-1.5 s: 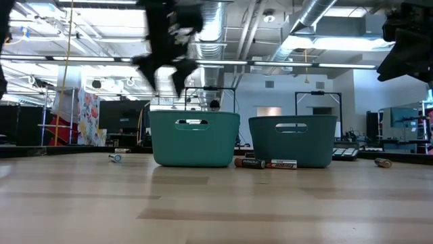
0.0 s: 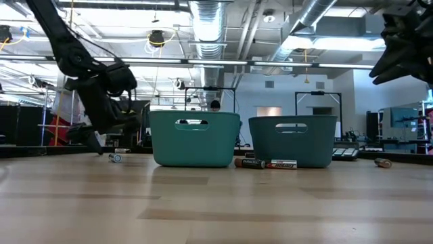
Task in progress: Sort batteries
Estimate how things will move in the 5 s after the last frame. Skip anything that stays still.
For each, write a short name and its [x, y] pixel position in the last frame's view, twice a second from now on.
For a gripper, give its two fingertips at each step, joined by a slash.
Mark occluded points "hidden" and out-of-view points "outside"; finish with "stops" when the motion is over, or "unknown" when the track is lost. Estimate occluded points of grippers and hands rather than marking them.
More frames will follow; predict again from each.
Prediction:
silver Energizer battery: [122, 150] [122, 150] [122, 150] [122, 150] [122, 150] [122, 150] [123, 150] [125, 150] [126, 150] [129, 149] [147, 132]
robot's left gripper: [104, 156]/[132, 151] [113, 157]/[140, 158] [122, 144]/[145, 148] [117, 152]/[140, 154] [114, 152]/[137, 155] [110, 150]/[133, 153] [110, 156]/[133, 159] [114, 156]/[132, 158] [115, 158]/[130, 160] [121, 155]/[136, 156] [139, 140]/[153, 140]

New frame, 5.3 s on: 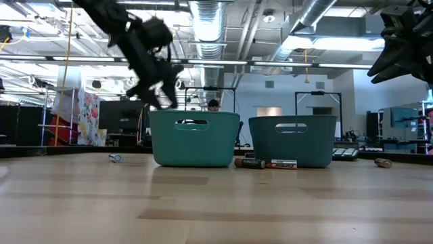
silver Energizer battery: [168, 108] [229, 78] [275, 93] hidden hidden hidden hidden hidden hidden hidden hidden
robot's left gripper: [165, 112]/[178, 108] [229, 68]/[240, 60] [278, 87]/[288, 81] [277, 144]/[284, 145] [279, 142]/[289, 141] [275, 144]/[287, 142] [275, 144]/[286, 143] [286, 112]/[299, 107] [289, 81]/[300, 70] [265, 75]/[273, 63] [198, 83]/[206, 76]
robot's right gripper: [368, 76]/[373, 82] [368, 76]/[373, 82] [369, 76]/[373, 82] [370, 76]/[373, 82] [370, 76]/[373, 82] [370, 76]/[373, 82] [370, 76]/[373, 82] [370, 76]/[373, 82] [369, 75]/[374, 82] [368, 76]/[374, 84] [373, 112]/[379, 115]

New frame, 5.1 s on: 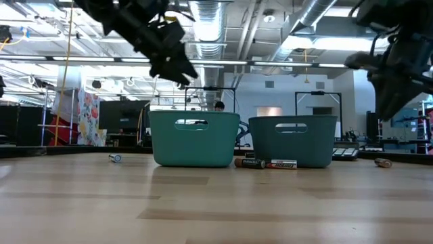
copper and black battery: [383, 163] [383, 163] [391, 162] [406, 159] [379, 111] [318, 56] [243, 62] [204, 108] hidden hidden hidden
blue-grey plastic basket: [293, 141] [293, 141] [291, 141] [285, 141] stops
robot's left gripper: [191, 84]/[198, 77] [181, 92]/[187, 87] [181, 92]/[187, 87] [180, 92]/[187, 87] [181, 92]/[187, 87] [180, 92]/[187, 87] [174, 76]/[180, 69] [159, 66]/[163, 58] [150, 60]/[154, 51] stops
robot's right gripper: [375, 118]/[383, 121] [376, 146]/[391, 148] [377, 171]/[398, 171] [390, 166]/[392, 166] [386, 120]/[387, 120] [317, 50]/[318, 51] [241, 59]/[241, 59] [202, 121]/[202, 121] [207, 150]/[208, 150] [206, 149]/[208, 151] [208, 133]/[212, 136]

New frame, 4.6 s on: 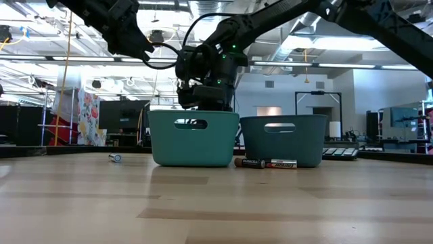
blue-grey plastic basket: [283, 141] [283, 141] [283, 141] [287, 141] [292, 141] [311, 140] [332, 139] [330, 139] [334, 139] [337, 142] [338, 142]
silver Energizer battery: [279, 164] [279, 164] [279, 164] [279, 164] [279, 164] [277, 166] [265, 174] [239, 189] [196, 212] [94, 235] [28, 240]
robot's left gripper: [150, 59]/[154, 52] [151, 59]/[154, 52] [147, 63]/[150, 57] [146, 64]/[150, 59] [144, 63]/[149, 62] [144, 63]/[148, 63] [144, 63]/[148, 63] [145, 61]/[149, 62] [148, 58]/[153, 57] stops
robot's right gripper: [206, 149]/[208, 151] [208, 125]/[212, 128] [249, 101]/[254, 105] [307, 112]/[318, 114] [316, 129]/[329, 130] [327, 141]/[328, 141] [340, 133]/[340, 133] [345, 134]/[347, 133] [341, 134]/[350, 133] [341, 133]/[355, 131] [350, 111]/[364, 110]

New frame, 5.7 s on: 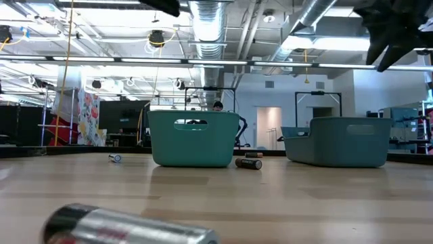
silver Energizer battery: [130, 235] [194, 213] [225, 198] [250, 184] [247, 185] [247, 182] [264, 112] [288, 57] [305, 78] [309, 116] hidden
robot's left gripper: [179, 14]/[179, 7] [196, 33]/[175, 21] [254, 107]/[230, 89] [254, 202]/[234, 228] [254, 210]/[245, 219] [250, 211]/[246, 213] [275, 113]/[274, 112] [300, 54]/[301, 52] [302, 75]/[303, 75] [315, 125]/[317, 125] [313, 131]/[316, 131]
robot's right gripper: [367, 65]/[380, 71] [394, 54]/[403, 63] outside outside outside outside outside outside outside [412, 86]/[431, 90] [401, 87]/[421, 91]

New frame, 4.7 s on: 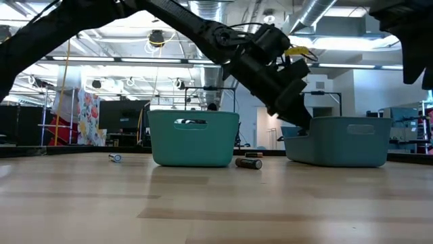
copper and black battery: [248, 163] [248, 163] [248, 163] [248, 163] [248, 163] [248, 163] [248, 163] [248, 163] [249, 163] [250, 163] [295, 108]
robot's left gripper: [315, 129]/[317, 129] [312, 125]/[316, 126] [294, 68]/[298, 64] [239, 72]/[244, 63] [164, 54]/[167, 38] [140, 53]/[142, 39] [128, 63]/[129, 51] [124, 67]/[125, 57] stops
robot's right gripper: [406, 86]/[425, 91] [401, 86]/[421, 91] [401, 69]/[419, 77] [415, 34]/[425, 50] outside/[338, 16] [262, 59]/[270, 73] [257, 127]/[268, 130] [242, 151]/[257, 152] [248, 171]/[260, 169] [269, 171]/[270, 171] [311, 111]/[312, 112]

